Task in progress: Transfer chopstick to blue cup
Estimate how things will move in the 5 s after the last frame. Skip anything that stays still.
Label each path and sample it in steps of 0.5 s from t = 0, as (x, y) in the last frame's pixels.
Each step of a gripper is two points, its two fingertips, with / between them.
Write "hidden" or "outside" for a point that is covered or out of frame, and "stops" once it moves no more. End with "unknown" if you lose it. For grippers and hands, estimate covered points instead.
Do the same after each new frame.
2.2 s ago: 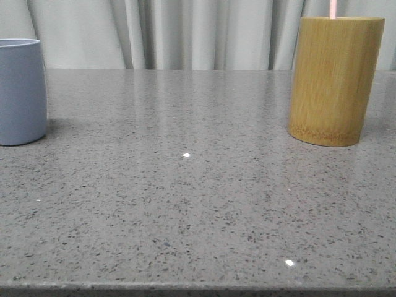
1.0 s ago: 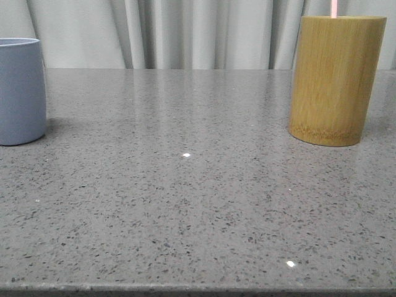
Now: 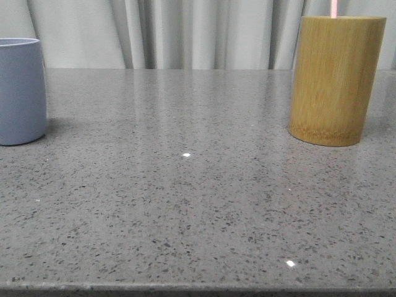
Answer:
blue cup: (17, 92) (17, 92) (17, 92) (17, 92) (17, 92) (19, 87) (65, 77) (156, 72) (183, 83) (189, 85) (189, 85)
black gripper: outside outside outside outside (0, 50)/(6, 45) (0, 63)/(6, 58) outside (118, 50)/(134, 46) (146, 64)/(161, 59) (142, 9)/(171, 5) outside

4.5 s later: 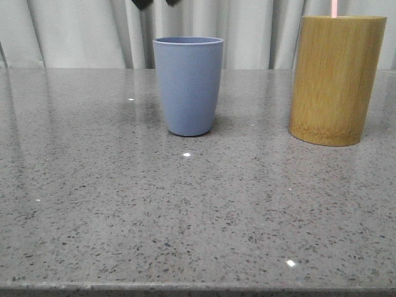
pink chopstick: (334, 31) (334, 31) (334, 31) (334, 31) (334, 31) (334, 31) (334, 31) (340, 27) (357, 13) (315, 13) (257, 18)

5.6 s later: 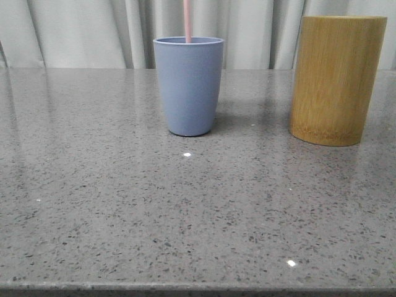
pink chopstick: (187, 24) (183, 31) (178, 38) stops

